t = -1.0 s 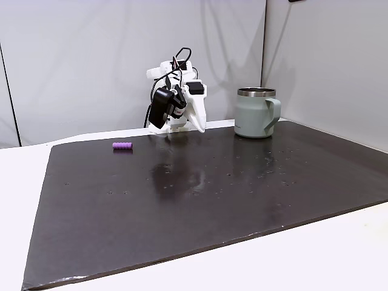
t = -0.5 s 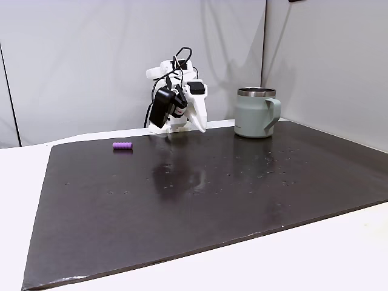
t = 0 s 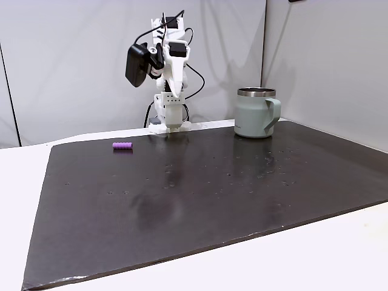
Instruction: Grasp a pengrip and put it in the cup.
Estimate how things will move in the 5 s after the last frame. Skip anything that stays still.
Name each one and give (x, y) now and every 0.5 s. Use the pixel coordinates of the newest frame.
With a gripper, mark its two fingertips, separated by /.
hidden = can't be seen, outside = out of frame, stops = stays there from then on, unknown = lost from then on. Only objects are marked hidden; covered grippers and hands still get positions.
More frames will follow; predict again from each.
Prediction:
purple pen grip: (122, 145) (122, 145) (122, 145) (122, 145) (122, 145) (122, 145) (130, 130) (192, 97) hidden hidden hidden
white robot gripper: (178, 98)/(176, 96) (138, 101)/(141, 100) (116, 119)/(121, 116) (121, 132)/(123, 129) (125, 146)/(126, 141) (125, 147)/(126, 144) (133, 132)/(134, 129) (196, 99)/(193, 97) (229, 86)/(221, 88) (251, 79)/(238, 85) (273, 72)/(255, 82)

